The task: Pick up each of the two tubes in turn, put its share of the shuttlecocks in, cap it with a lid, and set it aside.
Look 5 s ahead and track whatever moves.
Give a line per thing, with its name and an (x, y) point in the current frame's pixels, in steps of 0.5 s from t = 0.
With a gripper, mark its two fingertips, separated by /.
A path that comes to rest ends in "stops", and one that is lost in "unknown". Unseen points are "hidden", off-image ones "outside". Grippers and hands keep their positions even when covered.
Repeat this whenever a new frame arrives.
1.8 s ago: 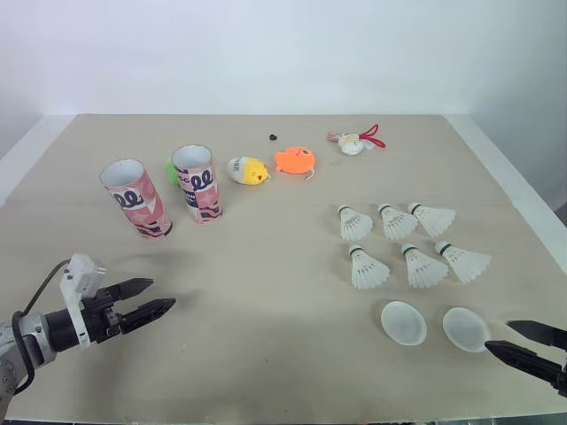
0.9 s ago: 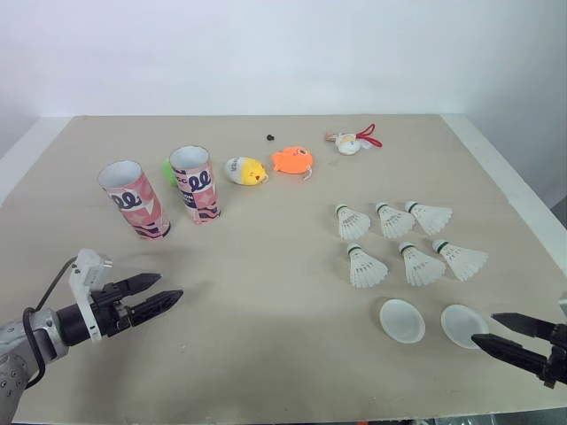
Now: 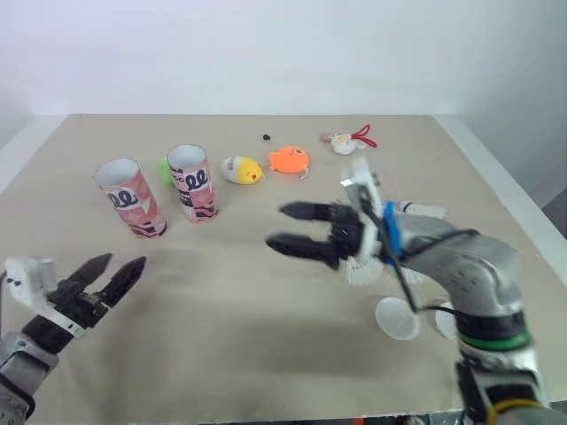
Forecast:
pink shuttlecock tube: (132, 197) (132, 197) (132, 197) (134, 195) (136, 193) (121, 196) (169, 251) (207, 245) (208, 259) stops
left gripper: (112, 253)/(146, 257) (87, 245)/(128, 251) (120, 232)/(155, 241) (125, 221)/(160, 229) (130, 210)/(165, 217) (119, 207)/(154, 212) (174, 260)/(190, 284) (198, 257)/(212, 281) (197, 269)/(203, 296) stops
right gripper: (279, 209)/(265, 241) (267, 197)/(245, 223) (270, 202)/(247, 229) (273, 203)/(250, 231) (275, 205)/(252, 232) (276, 207)/(254, 236) (324, 242)/(315, 287) (373, 259)/(346, 298) (369, 277)/(334, 297) (369, 273)/(332, 288) (356, 262)/(317, 274)

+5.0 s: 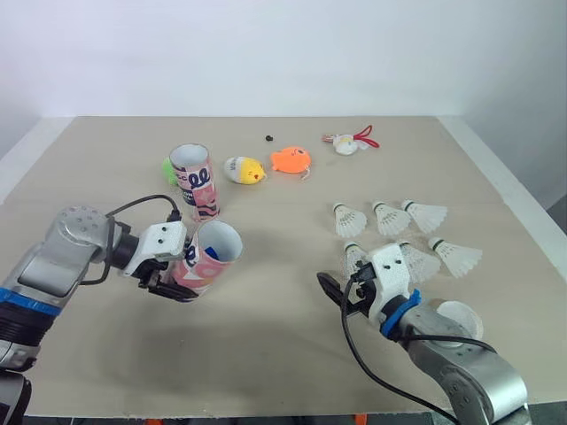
white shuttlecock: (361, 264) (361, 264) (332, 247) (299, 229) (258, 234) (215, 250) (218, 254) stops
white shuttlecock: (349, 220) (349, 220) (349, 220) (349, 220) (349, 220) (349, 220) (355, 222) (353, 221) (342, 214) (331, 207) (321, 199)
right gripper: (356, 262)/(317, 274) (355, 265)/(325, 274) (333, 255)/(315, 262) (307, 244)/(298, 250) (271, 238)/(268, 249) (237, 226)/(244, 252) (298, 204)/(294, 239) (347, 225)/(321, 237) (337, 218)/(317, 227) (326, 211)/(314, 217) (315, 204)/(310, 206)

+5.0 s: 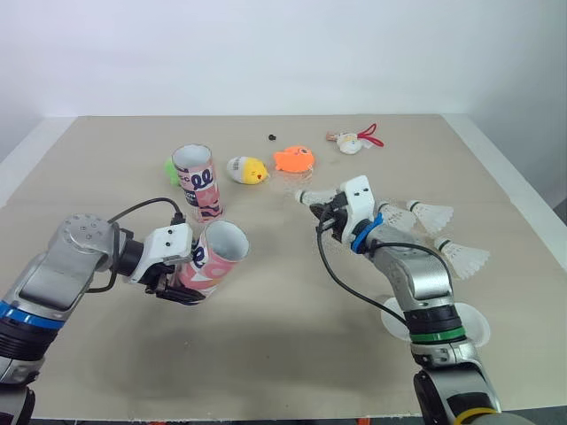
pink shuttlecock tube: (212, 261) (212, 261) (213, 261) (215, 262) (219, 263) (224, 263) (228, 263) (233, 263) stops
white shuttlecock: (321, 199) (279, 216) (238, 232) (229, 242) (228, 251) (231, 253) (236, 253) (240, 253) stops
white shuttlecock: hidden hidden hidden hidden (433, 270) (437, 272) (441, 273) (446, 275) (441, 273) (421, 270) (370, 238)
round white plastic lid: (404, 320) (404, 320) (404, 320) (408, 322) (413, 326) (418, 328) (423, 331) (428, 333) stops
left gripper: (199, 271)/(206, 297) (200, 271)/(206, 297) (200, 271)/(206, 297) (203, 271)/(209, 298) (207, 272)/(213, 298) (211, 272)/(217, 298) (215, 272)/(221, 298) (220, 272)/(226, 298) stops
right gripper: (315, 204)/(310, 206) (282, 221)/(278, 226) (249, 238)/(246, 245) (298, 238)/(290, 252) (366, 233)/(352, 255) (397, 247)/(379, 267) (419, 267)/(397, 280) (440, 286)/(415, 294) (427, 276)/(413, 281) (407, 271)/(399, 275) (360, 247)/(354, 251)

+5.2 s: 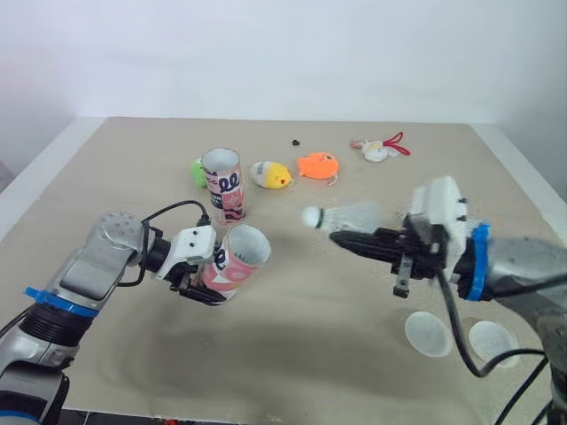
pink shuttlecock tube: (234, 263) (233, 263) (233, 263) (233, 263) (234, 263) (237, 261) (237, 260) (239, 260) (272, 263) (300, 269) (313, 272)
white shuttlecock: (344, 219) (299, 227) (255, 235) (245, 245) (246, 248) (248, 248) hidden (250, 249) (277, 249) (303, 257) (315, 261)
left gripper: (221, 273)/(227, 299) (221, 273)/(227, 299) (221, 273)/(227, 299) (221, 273)/(227, 299) (220, 272)/(226, 299) (221, 271)/(228, 297) (222, 270)/(229, 297) (225, 269)/(231, 296) (269, 274)/(275, 300) (300, 279)/(306, 306) (312, 279)/(318, 307)
right gripper: (336, 231)/(330, 236) (297, 239)/(293, 244) (259, 246)/(257, 251) (237, 220)/(246, 258) (251, 207)/(254, 232) (244, 243)/(244, 249) (237, 253)/(239, 258) (243, 231)/(244, 236) (320, 233)/(320, 238) (404, 252)/(400, 263) (446, 274)/(440, 303)

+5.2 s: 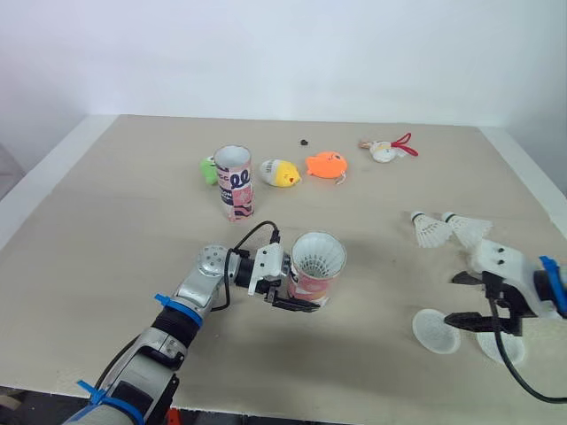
round white plastic lid: (436, 331) (417, 308) (398, 286) (371, 266) (332, 250) (316, 244) stops
right gripper: (450, 281)/(444, 320) (423, 267)/(419, 294) (397, 254)/(393, 269) (364, 242)/(363, 250) (323, 231)/(324, 239) (308, 224)/(309, 231) (310, 221)/(312, 228) (310, 220)/(312, 227) (307, 220)/(311, 227) (298, 210)/(313, 237) (304, 202)/(316, 236)

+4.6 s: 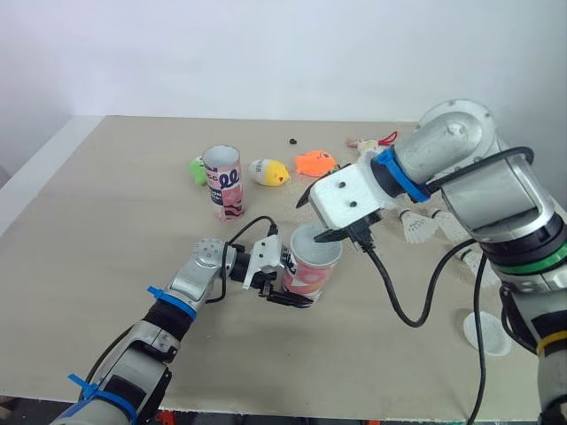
pink shuttlecock tube: (311, 267) (312, 267) (311, 267) (312, 268) (314, 268) (315, 264) (314, 260) (314, 259) (301, 262) (288, 259) (358, 210)
round white plastic lid: (316, 243) (316, 244) (316, 244) (317, 245) (319, 246) (321, 242) (321, 237) (320, 236) (306, 239) (291, 234) (373, 178)
left gripper: (308, 274)/(314, 301) (309, 274)/(315, 302) (309, 274)/(314, 301) (309, 274)/(315, 302) (312, 275)/(317, 303) (312, 269)/(314, 302) (284, 264)/(284, 302) (245, 247)/(246, 290) (247, 226)/(251, 271) (254, 226)/(258, 270) (282, 229)/(286, 275)
right gripper: (296, 207)/(314, 239) (306, 201)/(317, 235) (309, 228)/(315, 243) (315, 236)/(317, 241) (324, 216)/(326, 223) (346, 252)/(343, 269) (354, 284)/(346, 314) (333, 279)/(319, 315) (308, 268)/(291, 302) (293, 265)/(277, 291) (353, 220)/(337, 240)

